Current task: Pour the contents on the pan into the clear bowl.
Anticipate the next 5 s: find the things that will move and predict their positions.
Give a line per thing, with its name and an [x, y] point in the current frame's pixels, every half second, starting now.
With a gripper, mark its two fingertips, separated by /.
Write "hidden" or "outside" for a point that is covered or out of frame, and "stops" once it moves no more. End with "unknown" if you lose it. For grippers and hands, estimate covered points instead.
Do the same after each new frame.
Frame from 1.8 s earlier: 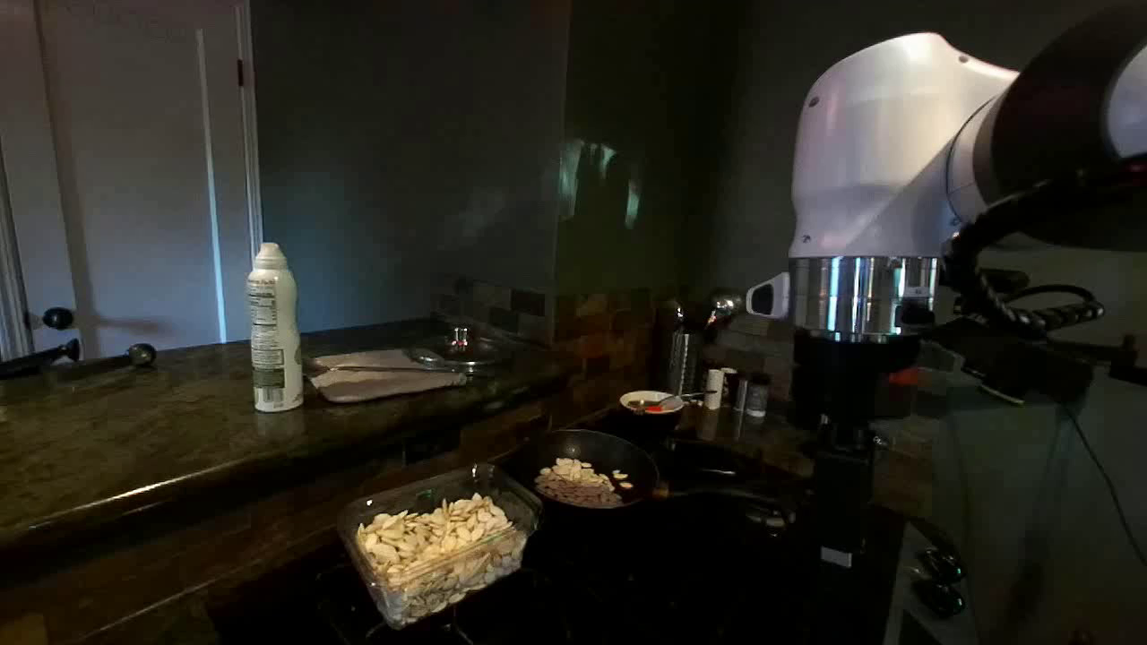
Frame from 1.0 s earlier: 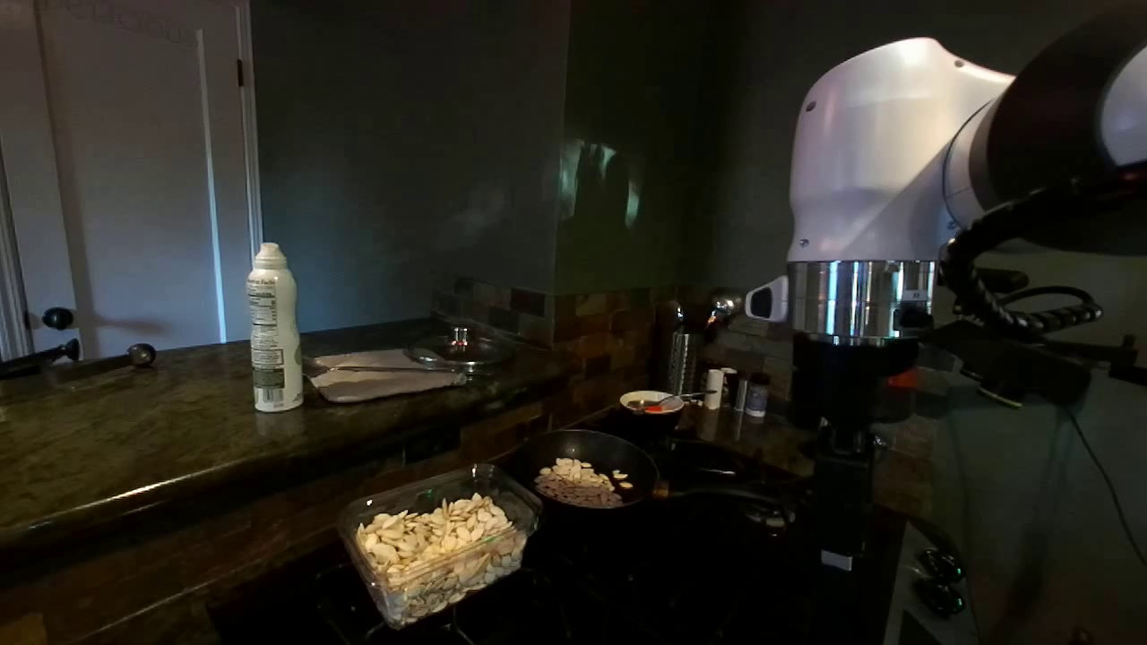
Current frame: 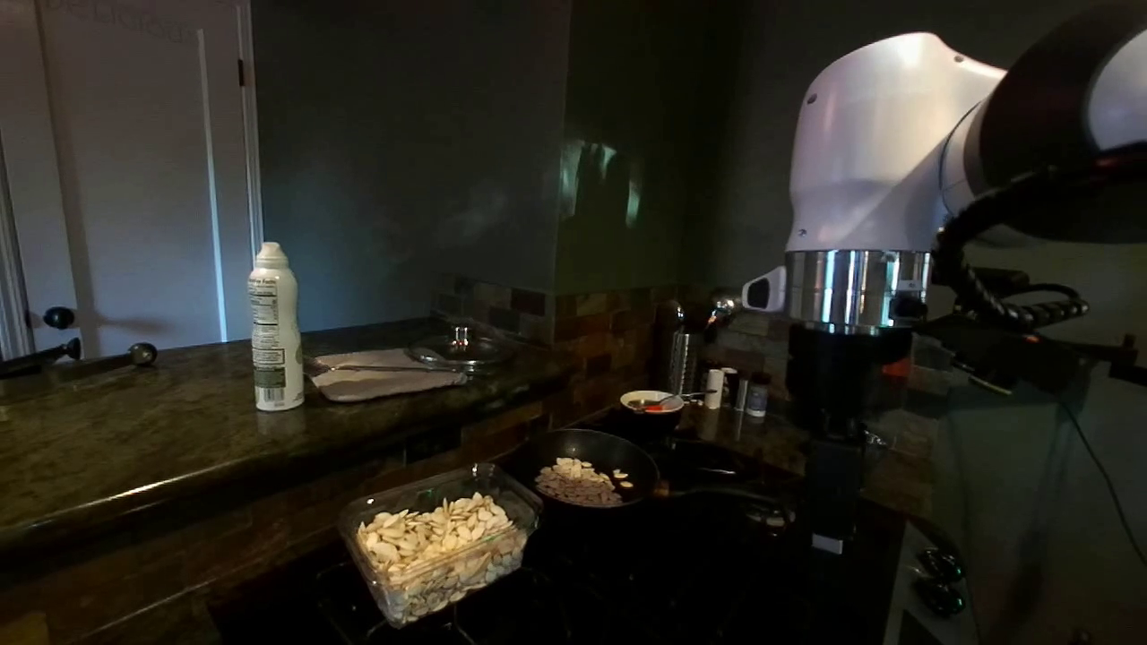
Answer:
gripper: [832, 522]/[826, 580] [748, 446]/[743, 466] [720, 444]/[713, 468] [684, 441]/[682, 451] [693, 443]/[696, 456] [693, 452]/[694, 476] [668, 468]/[666, 500] [668, 464]/[661, 498] [667, 475]/[660, 509] [659, 487]/[652, 518] [656, 491]/[651, 509]

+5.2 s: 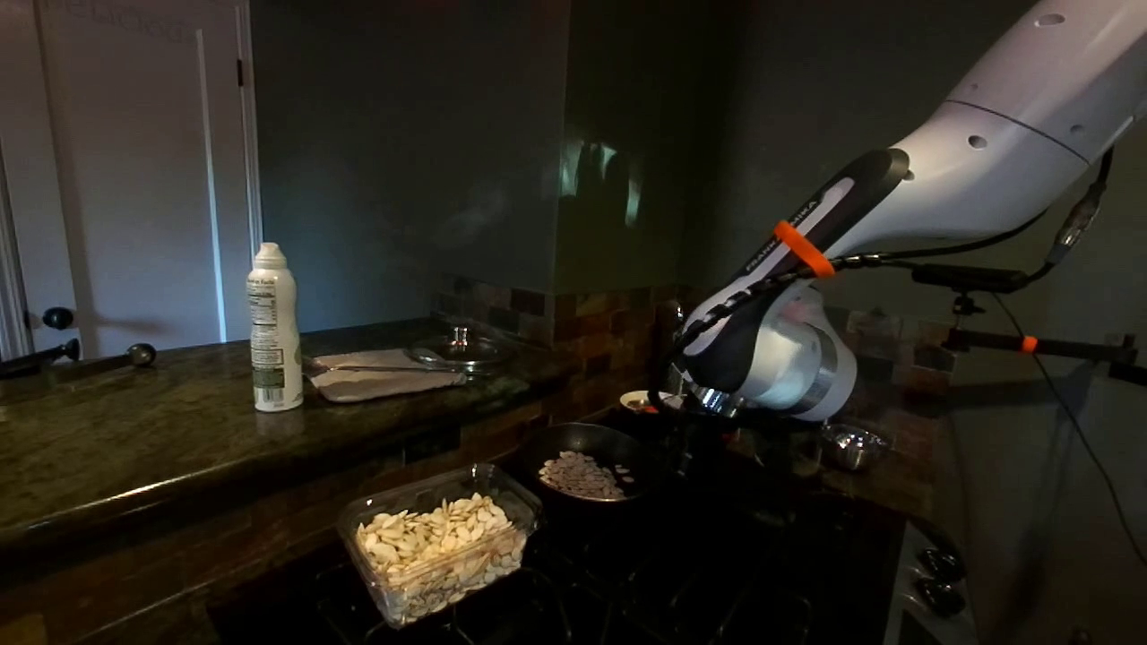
black frying pan: [608, 469] [614, 468] [629, 421] [609, 406] [591, 395] [584, 409] [568, 398] [555, 399] [542, 400] [533, 404] [524, 409]
pumpkin seeds: [582, 477] [590, 477] [602, 430] [581, 417] [562, 408] [555, 424] [543, 415] [531, 422] [519, 429] [510, 434] [500, 441]
gripper: [656, 499]/[652, 513] [671, 517]/[671, 517] [677, 472]/[677, 472] [662, 433]/[662, 433] [648, 444]/[648, 444] [649, 460]/[649, 460] [632, 438]/[632, 438] [627, 437]/[627, 437] [617, 437]/[617, 437] [611, 441]/[611, 441] [602, 441]/[602, 441]

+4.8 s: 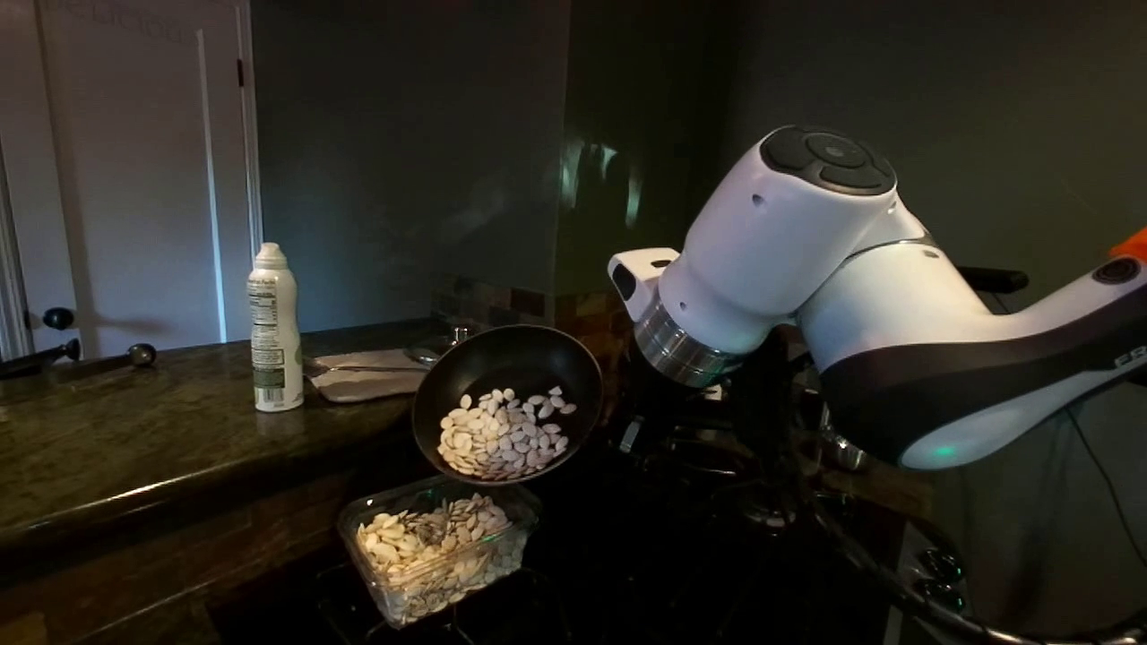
black frying pan: [525, 405] [522, 415] [523, 426] [502, 414] [497, 399] [496, 383] [495, 367] [475, 386] [459, 396] [454, 380] [446, 355]
pumpkin seeds: [502, 437] [498, 447] [502, 459] [482, 445] [475, 434] [472, 423] [468, 412] [459, 466] [452, 510] [446, 524] [446, 529]
gripper: [605, 440]/[605, 440] [602, 448]/[602, 448] [605, 457]/[605, 457] [589, 449]/[589, 449] [578, 417]/[578, 417] [574, 399]/[574, 399] [574, 391]/[574, 391] [571, 383]/[571, 383] [577, 381]/[577, 381] [564, 369]/[564, 369] [559, 341]/[559, 341]

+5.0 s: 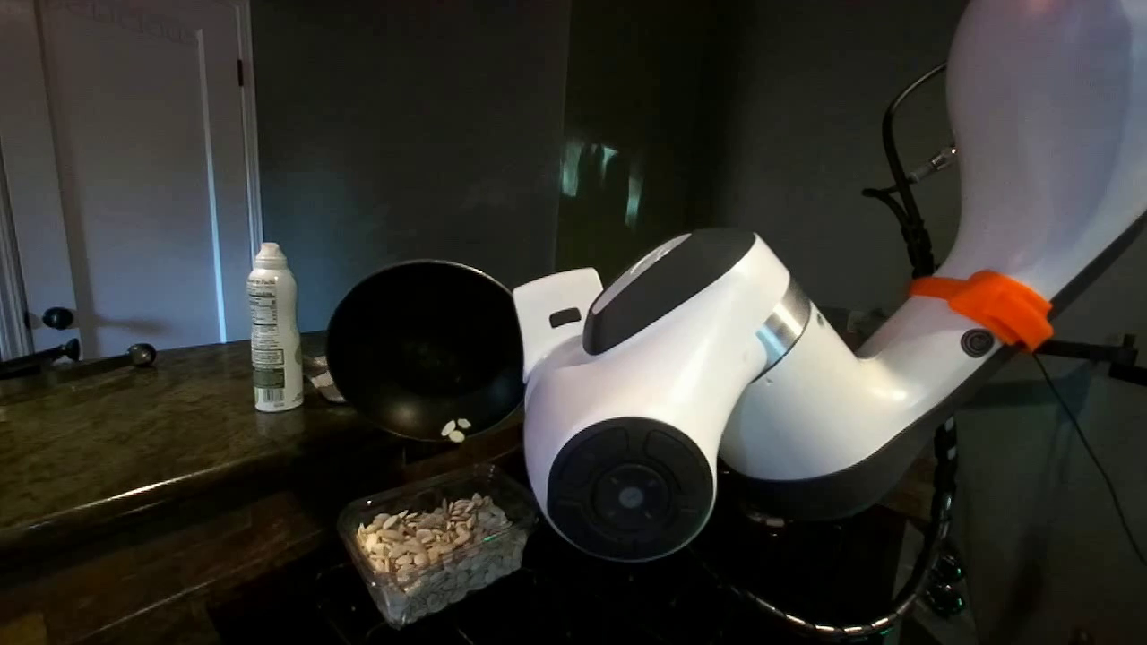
black frying pan: [446, 355] [446, 372] [456, 396] [489, 378] [515, 374] [546, 389] [575, 420] [596, 439] [604, 446] stops
gripper: [559, 341]/[559, 341] [562, 339]/[562, 339] [562, 389]/[562, 389] [586, 400]/[586, 400] [586, 415]/[586, 415] [623, 441]/[623, 441] [641, 466]/[641, 466] [669, 484]/[669, 484] [667, 500]/[667, 500] [654, 494]/[654, 494] [663, 501]/[663, 501]

